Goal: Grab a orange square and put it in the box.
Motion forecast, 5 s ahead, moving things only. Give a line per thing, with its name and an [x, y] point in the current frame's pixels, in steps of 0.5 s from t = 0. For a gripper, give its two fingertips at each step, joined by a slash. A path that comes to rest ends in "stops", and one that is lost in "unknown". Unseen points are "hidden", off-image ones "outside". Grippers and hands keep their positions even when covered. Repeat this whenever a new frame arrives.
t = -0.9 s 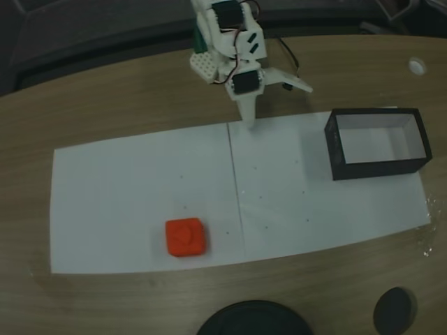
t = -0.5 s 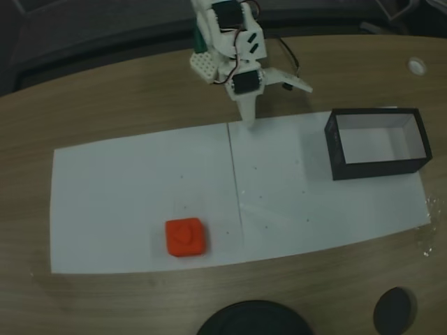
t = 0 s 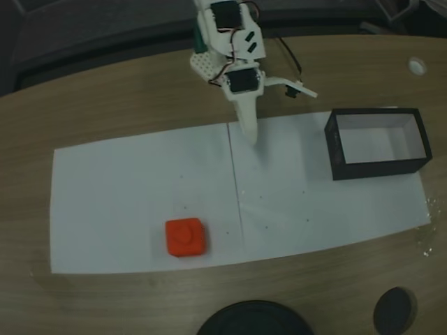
orange block: [185, 237] [185, 237] [185, 237] [185, 237] [185, 237] [185, 237] [186, 238] [186, 225] [353, 51] [378, 72] [403, 93]
gripper: [255, 143]/[254, 143] [218, 100]/[223, 125] [231, 165]/[230, 159] [222, 210]/[221, 180] [203, 225]/[203, 194] [204, 241]/[203, 211] [187, 252]/[188, 223] [191, 251]/[190, 236] [385, 41]/[369, 49] [406, 33]/[394, 35] [429, 72]/[418, 73]

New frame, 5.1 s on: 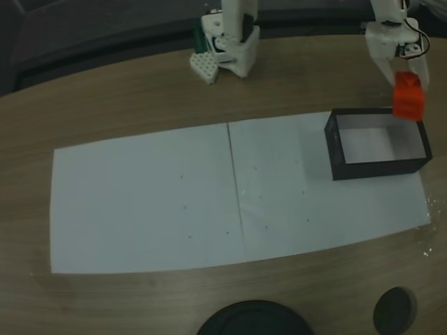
orange block: [408, 97] [398, 117] [388, 112] [387, 110] [385, 123] [388, 122] [395, 136] [396, 140] stops
gripper: [431, 85]/[420, 85] [425, 112]/[413, 110] [417, 109]/[404, 107] [415, 105]/[402, 103] [414, 119]/[401, 117] [414, 117]/[401, 115] [413, 120]/[392, 115] [378, 73]/[377, 73] outside outside outside

